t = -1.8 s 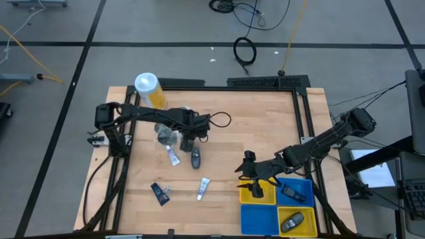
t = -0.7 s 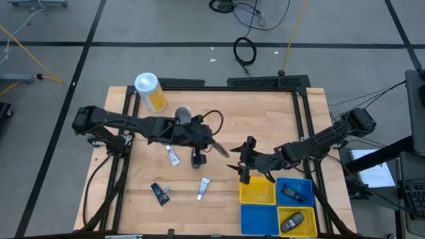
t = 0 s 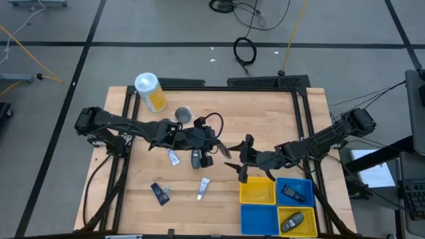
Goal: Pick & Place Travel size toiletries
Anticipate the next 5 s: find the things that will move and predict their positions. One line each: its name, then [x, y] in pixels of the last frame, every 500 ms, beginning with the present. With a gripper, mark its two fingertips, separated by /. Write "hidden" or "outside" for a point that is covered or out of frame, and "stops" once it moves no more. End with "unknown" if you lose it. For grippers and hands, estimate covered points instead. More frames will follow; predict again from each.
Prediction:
black item in clear plastic wrap: [223, 150] [223, 151] [228, 164] [236, 185] [245, 201] [253, 211] [256, 216] stops
robot's left gripper: [221, 141]/[221, 141] [221, 142]/[221, 142] [219, 135]/[219, 138] [212, 127]/[214, 133] [212, 127]/[214, 133] [212, 128]/[214, 134] [212, 128]/[214, 134] [212, 128]/[214, 134] [212, 128]/[214, 134] [204, 132]/[206, 138] [183, 148]/[185, 154]
robot's right gripper: [224, 162]/[227, 150] [227, 155]/[227, 154] [228, 155]/[228, 155] [236, 179]/[236, 179] [258, 207]/[258, 206] [267, 217]/[266, 217] [266, 220]/[266, 219] [267, 222]/[266, 217] [267, 225]/[266, 216] [263, 220]/[261, 211] [246, 200]/[245, 190]

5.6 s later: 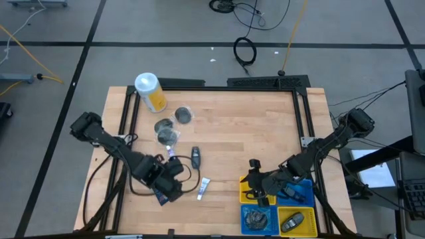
small white and blue tube: hidden hidden hidden hidden hidden [211, 184] [221, 177] [225, 173] [226, 172] [227, 171] [236, 172]
robot's left gripper: [173, 175]/[178, 183] [167, 181]/[173, 189] [164, 184]/[168, 189] [167, 186]/[167, 186] [172, 182]/[172, 182] [206, 182]/[206, 182] [221, 174]/[221, 174] [224, 172]/[224, 172] [224, 171]/[224, 171] [225, 169]/[225, 170] [224, 161]/[225, 172]
robot's right gripper: [242, 191]/[241, 183] [242, 192]/[241, 183] [242, 192]/[241, 183] [242, 192]/[241, 183] [242, 191]/[240, 182] [239, 192]/[237, 182] [233, 184]/[232, 175] [228, 177]/[228, 167] [229, 174]/[228, 170] [229, 173]/[229, 171] [236, 174]/[235, 172]

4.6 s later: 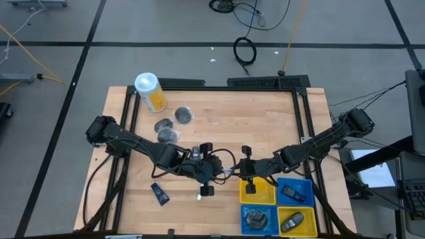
small white and blue tube: [227, 171] [238, 173] [251, 181] [264, 189] [258, 191] [252, 193] stops
robot's left gripper: [225, 168]/[225, 171] [224, 161]/[225, 172] [221, 160]/[222, 172] [216, 160]/[218, 171] [211, 159]/[213, 170] [209, 160]/[212, 171] [187, 153]/[191, 162] [166, 143]/[173, 150] [163, 148]/[171, 148] [162, 145]/[171, 144] [164, 147]/[173, 147]
robot's right gripper: [229, 173]/[229, 171] [240, 175]/[240, 172] [267, 189]/[267, 187] [271, 194]/[272, 192] [269, 196]/[269, 192] [265, 197]/[265, 188] [259, 197]/[259, 189] [255, 195]/[254, 187] stops

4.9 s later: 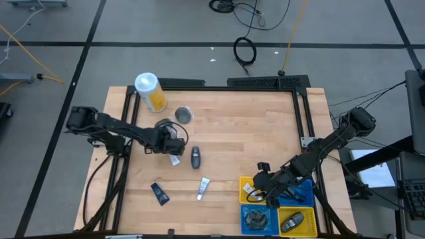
white toothpaste tube: [173, 155] [173, 155] [173, 156] [173, 156] [190, 156] [208, 156] [219, 160] [221, 172] [222, 180] stops
robot's left gripper: [164, 147]/[173, 147] [165, 148]/[174, 147] [167, 148]/[175, 147] [168, 148]/[175, 148] [173, 149]/[175, 149] [201, 149]/[202, 150] [229, 165]/[229, 167] [228, 178]/[226, 181] [227, 181]/[225, 184] [225, 184]/[223, 186] [225, 185]/[223, 187]
robot's right gripper: [255, 195]/[254, 187] [255, 195]/[253, 187] [255, 195]/[253, 187] [255, 195]/[253, 187] [255, 195]/[253, 187] [252, 197]/[250, 189] [241, 196]/[239, 187] [230, 189]/[228, 179] [226, 184]/[224, 175] [222, 184]/[219, 174] [219, 182]/[218, 178]

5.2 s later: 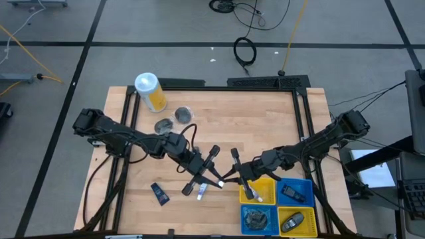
white toothpaste tube: [221, 183] [221, 183] [230, 184] [245, 184] [254, 188] [259, 190] [260, 195] [257, 198] stops
robot's left gripper: [225, 184]/[223, 187] [225, 184]/[222, 188] [223, 174]/[217, 185] [217, 169]/[213, 180] [203, 161]/[204, 171] [197, 158]/[199, 168] [197, 158]/[199, 168] [197, 158]/[199, 168] [196, 158]/[199, 166] [191, 158]/[197, 164] [193, 158]/[200, 162]
robot's right gripper: [218, 181]/[218, 180] [219, 181]/[219, 181] [233, 184]/[233, 184] [253, 186]/[253, 186] [268, 191]/[268, 191] [270, 193]/[270, 193] [270, 193]/[270, 192] [268, 194]/[268, 188] [266, 196]/[265, 191] [259, 195]/[258, 190] [258, 194]/[256, 189]

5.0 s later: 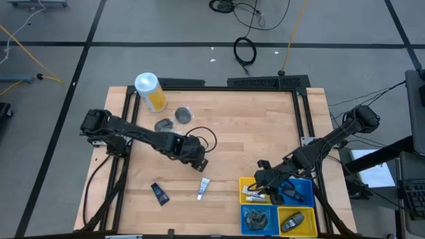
small dark gray bottle: [196, 158] [196, 158] [196, 158] [195, 158] [194, 158] [193, 159] hidden [224, 152] [228, 156] [233, 159] [235, 159]
robot's left gripper: [193, 158]/[200, 162] [192, 153]/[202, 158] [187, 154]/[199, 157] [189, 158]/[200, 162] [188, 159]/[198, 162] [190, 157]/[197, 161] [204, 150]/[210, 155] [221, 153]/[225, 161] [224, 153]/[227, 162] [231, 157]/[233, 166] [233, 157]/[235, 167]
robot's right gripper: [258, 194]/[256, 189] [258, 194]/[256, 189] [258, 194]/[256, 189] [258, 194]/[256, 189] [258, 194]/[256, 189] [256, 192]/[255, 187] [255, 192]/[253, 187] [244, 181]/[243, 176] [237, 174]/[237, 167] [238, 166]/[238, 160] [235, 161]/[236, 150]

